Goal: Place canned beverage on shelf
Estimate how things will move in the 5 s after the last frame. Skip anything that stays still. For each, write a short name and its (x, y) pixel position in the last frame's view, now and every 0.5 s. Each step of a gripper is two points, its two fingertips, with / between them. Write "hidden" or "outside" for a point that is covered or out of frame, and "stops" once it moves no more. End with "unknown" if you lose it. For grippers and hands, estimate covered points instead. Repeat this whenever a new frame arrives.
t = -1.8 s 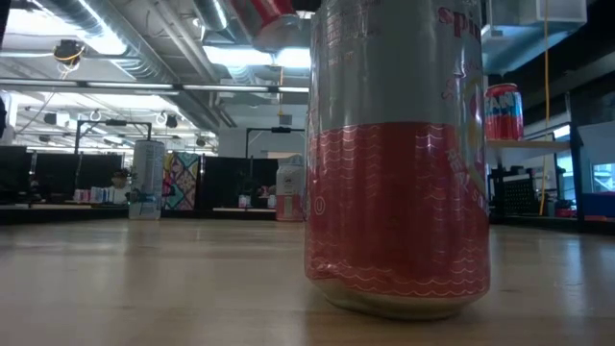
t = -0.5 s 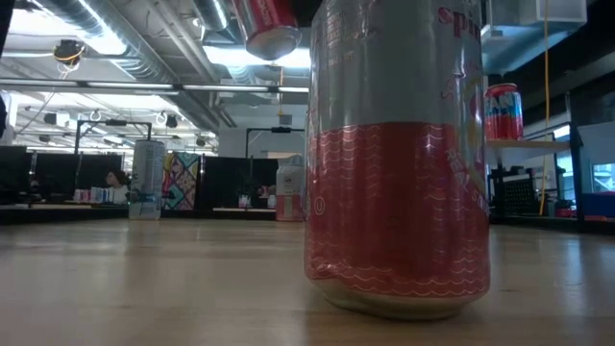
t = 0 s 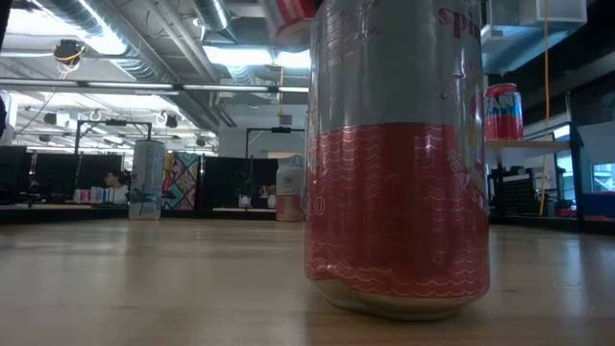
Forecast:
red Fanta can: (290, 2) hidden hidden (504, 90) (512, 98) (522, 105) stops
robot's right gripper: outside/(293, 17) (374, 21)/(388, 32) (453, 69)/(475, 74) (486, 90)/(515, 93) (498, 103)/(527, 104) (506, 107)/(536, 109) (506, 108)/(537, 112) (506, 113)/(546, 116) (499, 101)/(539, 103) (507, 104)/(543, 100) (502, 99)/(544, 95)

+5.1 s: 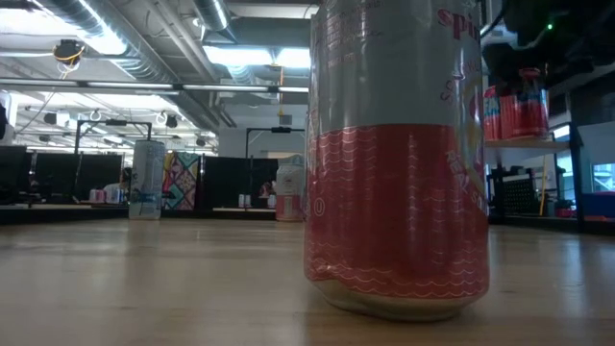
white and pink Spindrift can: (397, 142) (397, 142) (397, 142) (397, 142) (397, 142) (397, 142) (397, 142) (394, 143) (376, 145) (363, 148) (366, 150)
robot's left gripper: outside outside outside outside (249, 45)/outside (224, 55)/(207, 4) (252, 98)/(206, 54) (285, 170)/(226, 138) (292, 178)/(233, 133) (297, 164)/(235, 111) (295, 154)/(223, 90)
robot's right gripper: (499, 92)/(540, 89) (492, 72)/(531, 70) (438, 4)/(463, 24) (376, 10)/(387, 48) (383, 36)/(390, 70) outside/(441, 51) outside/(589, 119) (520, 122)/(495, 183) (402, 141)/(416, 186) (319, 159)/(362, 187) (307, 160)/(354, 183)

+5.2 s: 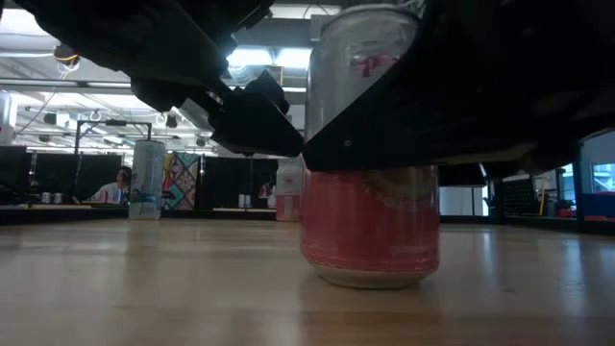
white and pink Spindrift can: (371, 150) (365, 148) (288, 0) hidden hidden hidden (413, 50) (440, 79) (451, 100) (455, 111) (436, 109)
robot's left gripper: (293, 150)/(215, 80) (275, 84)/outside outside outside outside (223, 17)/outside (223, 33)/(222, 14) (223, 33)/(220, 11) (227, 41)/(225, 20) stops
robot's right gripper: (304, 161)/(350, 182) (305, 145)/(343, 169) outside outside outside (389, 28)/(415, 40) (394, 50)/(422, 61) (422, 79)/(450, 84) (433, 106)/(462, 109) (438, 112)/(467, 113) (415, 114)/(442, 117)

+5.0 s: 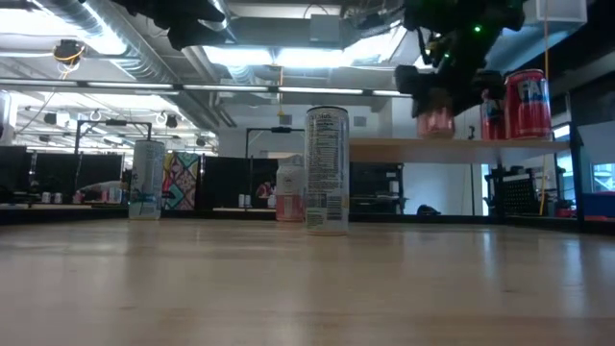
white and pink Spindrift can: (436, 109) (413, 107) (411, 106) (408, 106) (405, 106) (405, 105) (431, 96) (447, 99) (455, 110) (459, 111) (460, 112)
robot's right gripper: (415, 114)/(442, 117) (393, 120)/(420, 124) (388, 80)/(420, 88) (389, 55)/(420, 69) (383, 84)/(413, 91) (394, 93)/(418, 98) (425, 78)/(443, 81) (443, 83)/(455, 89) (452, 96)/(461, 101) (455, 100)/(463, 104) (455, 102)/(466, 106)

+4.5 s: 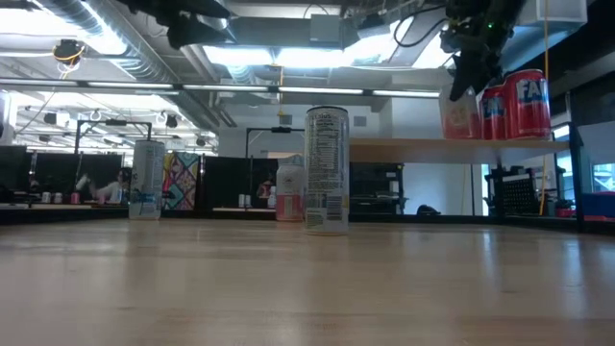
robot's left gripper: (228, 38)/(230, 16) (228, 38)/(230, 15) (228, 38)/(230, 15) (228, 38)/(230, 15) (228, 38)/(230, 15) (228, 38)/(230, 15) (227, 40)/(231, 18) (227, 41)/(231, 18) (227, 41)/(231, 19) (235, 38)/(240, 7) (276, 89)/(294, 71)
robot's right gripper: (455, 100)/(463, 104) (455, 102)/(466, 106) (456, 102)/(466, 106) (456, 102)/(467, 106) (454, 83)/(466, 88) (448, 73)/(460, 81) (452, 81)/(459, 79) (454, 90)/(460, 85) (468, 92)/(472, 85) (419, 15)/(425, 35) outside/(405, 12)

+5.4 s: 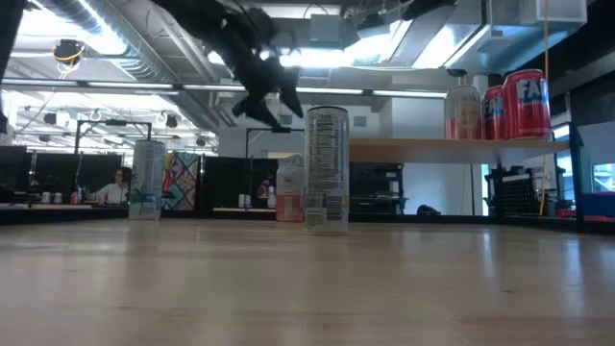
white and pink Spindrift can: (291, 192) (291, 192) (291, 192) (291, 192) (292, 192) (293, 193) (278, 184) (259, 128) (245, 52) (226, 43) (222, 82)
robot's left gripper: (281, 130)/(301, 120) (280, 149)/(300, 141) (284, 150)/(303, 143) (285, 166)/(304, 160) (287, 176)/(306, 172) (288, 179)/(305, 176) (274, 162)/(287, 159) (261, 110)/(268, 100) (252, 28)/(254, 1) (231, 23)/outside (225, 62)/(220, 29)
robot's right gripper: (401, 2)/(406, 20) (401, 4)/(408, 21) (401, 4)/(408, 21) (403, 7)/(411, 24) (404, 8)/(412, 25) (405, 9)/(413, 26) (406, 10)/(414, 27) (411, 12)/(417, 29) outside/(405, 16) outside/(384, 2) outside/(369, 18)

